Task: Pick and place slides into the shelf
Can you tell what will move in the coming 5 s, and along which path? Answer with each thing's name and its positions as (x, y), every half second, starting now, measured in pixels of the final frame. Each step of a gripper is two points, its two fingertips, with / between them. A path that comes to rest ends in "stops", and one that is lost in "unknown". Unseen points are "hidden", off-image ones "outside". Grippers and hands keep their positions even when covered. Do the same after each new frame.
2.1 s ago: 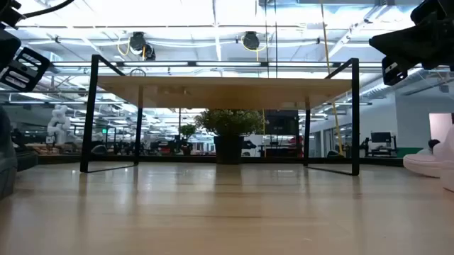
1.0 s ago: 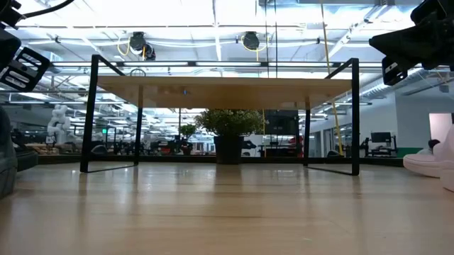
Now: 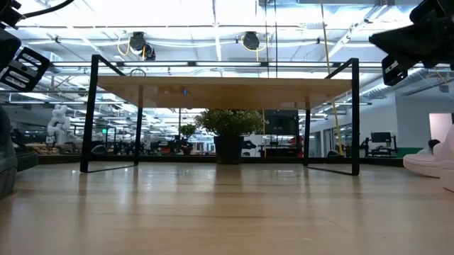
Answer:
left gripper: (19, 44)/(16, 45) (30, 41)/(27, 43) (61, 25)/(59, 27) (92, 4)/(91, 7) outside outside outside outside outside outside outside
right gripper: (370, 38)/(370, 42) (363, 24)/(363, 28) (366, 15)/(365, 18) (374, 0)/(374, 3) (375, 0)/(375, 2) outside outside outside outside outside outside

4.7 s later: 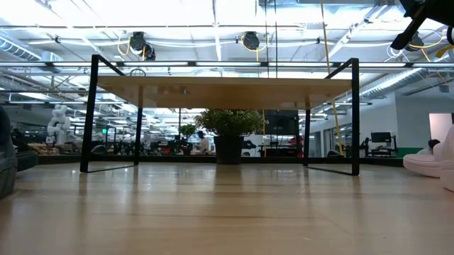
dark slide sandal: (13, 154) (13, 154) (13, 154) (13, 154) (12, 154) (11, 154) (64, 104) (116, 53) (169, 3) (176, 18) (176, 31)

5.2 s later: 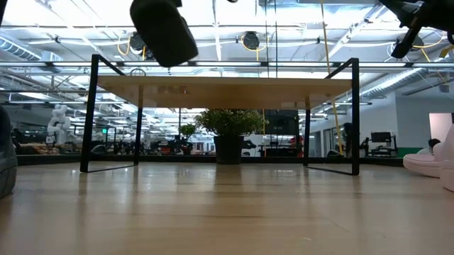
dark slide sandal: (164, 31) (153, 44) (152, 54) (152, 57) (145, 62) (140, 64) (135, 66) (131, 67) (130, 67) (129, 66) (127, 64)
wooden shelf with black metal frame: (223, 108) (223, 108) (223, 108) (223, 108) (221, 108) (217, 108) (212, 108) (208, 108) stops
left gripper: (164, 18)/(168, 23) (155, 33)/(158, 39) (154, 46)/(157, 51) (155, 50)/(158, 55) (150, 58)/(153, 62) (146, 60)/(150, 64) (143, 62)/(147, 66) (140, 64)/(143, 67) (139, 63)/(143, 67) (138, 60)/(143, 65) (135, 45)/(144, 56)

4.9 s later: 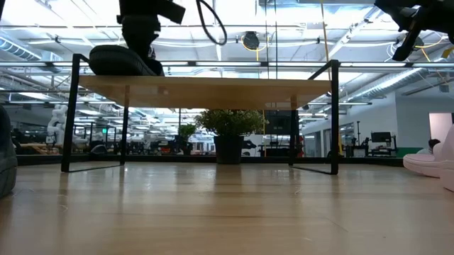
dark slide sandal: (4, 156) (4, 156) (4, 156) (4, 156) (4, 156) (4, 156) (5, 152) (27, 113) (132, 7) (185, 2) (201, 1)
left gripper: (135, 52)/(144, 61) (135, 16)/(143, 34) outside outside outside outside outside outside outside outside outside

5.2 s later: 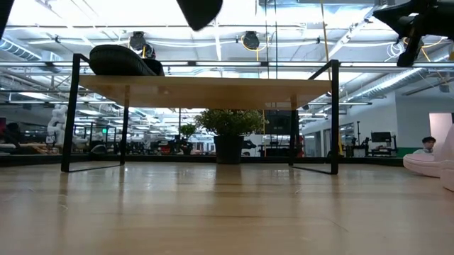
dark slide sandal: (198, 1) (211, 20) (195, 36) (185, 47) (183, 50) (178, 54) (175, 57) (174, 60) (176, 62) (174, 63) (172, 63)
left gripper: outside (209, 1)/(211, 8) (190, 21)/(193, 27) (180, 37)/(183, 43) (177, 40)/(180, 46) (173, 48)/(176, 53) (172, 52)/(174, 57) (171, 55)/(174, 60) stops

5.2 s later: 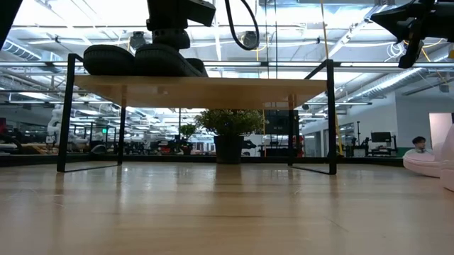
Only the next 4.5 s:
left gripper: (170, 57)/(174, 63) (168, 54)/(173, 62) (168, 49)/(173, 59) (169, 46)/(173, 56) (168, 46)/(172, 56) (168, 46)/(172, 56) (168, 46)/(172, 56) (168, 46)/(172, 56) (168, 40)/(173, 51) (167, 33)/(174, 47)

